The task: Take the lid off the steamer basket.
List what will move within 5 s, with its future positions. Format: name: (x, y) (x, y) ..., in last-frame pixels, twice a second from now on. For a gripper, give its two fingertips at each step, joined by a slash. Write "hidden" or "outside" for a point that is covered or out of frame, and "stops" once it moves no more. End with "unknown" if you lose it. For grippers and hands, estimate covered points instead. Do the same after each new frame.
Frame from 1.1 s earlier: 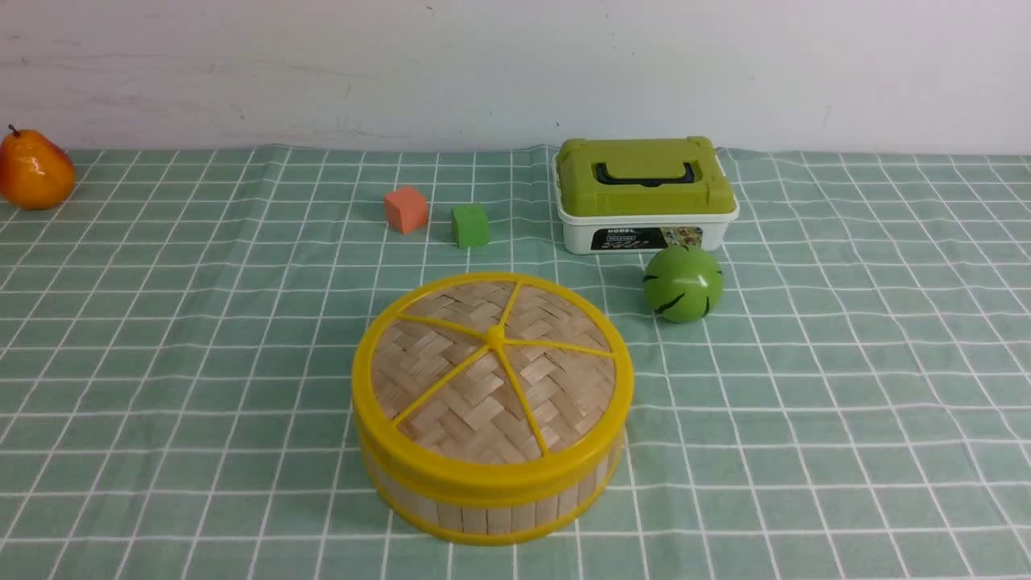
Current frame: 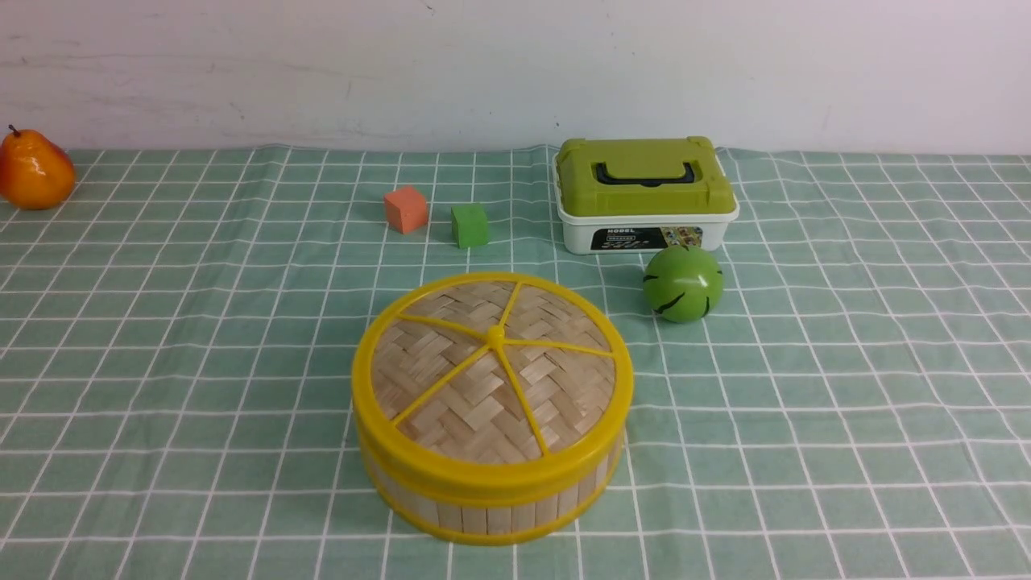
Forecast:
woven steamer lid with yellow rim: (493, 382) (493, 382) (493, 382) (493, 382) (493, 382) (493, 382) (493, 382) (493, 382) (493, 382) (745, 306) (870, 385)
robot's right gripper: outside outside outside outside outside outside (673, 287)/(682, 279) (477, 328)/(513, 296) (490, 340)/(498, 333) (664, 119)/(675, 111) (875, 368)/(887, 364)

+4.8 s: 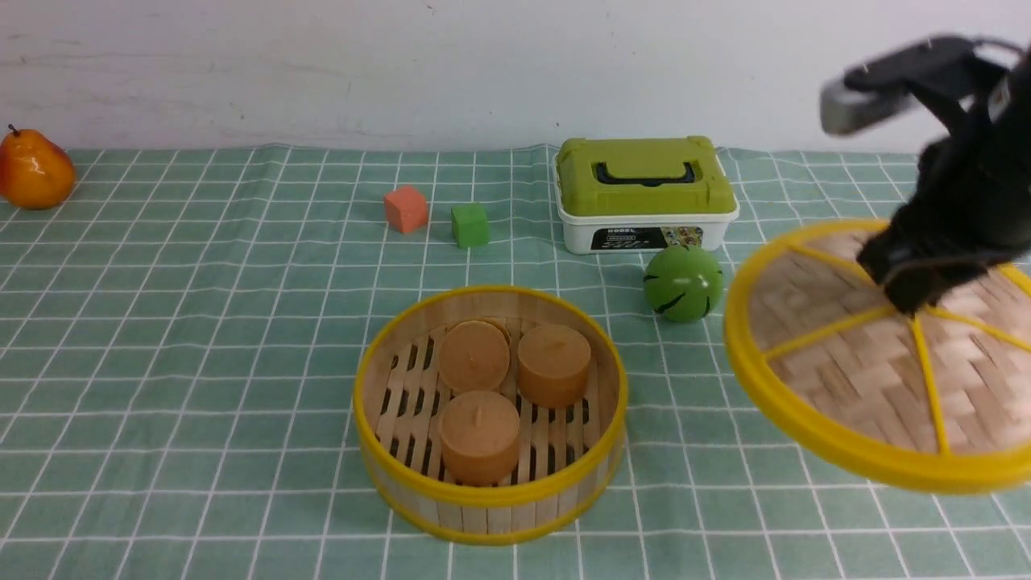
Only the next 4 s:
woven steamer lid with yellow rim: (904, 354) (818, 432) (809, 446) stops
robot's right gripper: (895, 296)/(908, 290) (819, 389)/(830, 387) (810, 361)/(855, 350) (1003, 371)/(1005, 370) outside outside outside outside outside

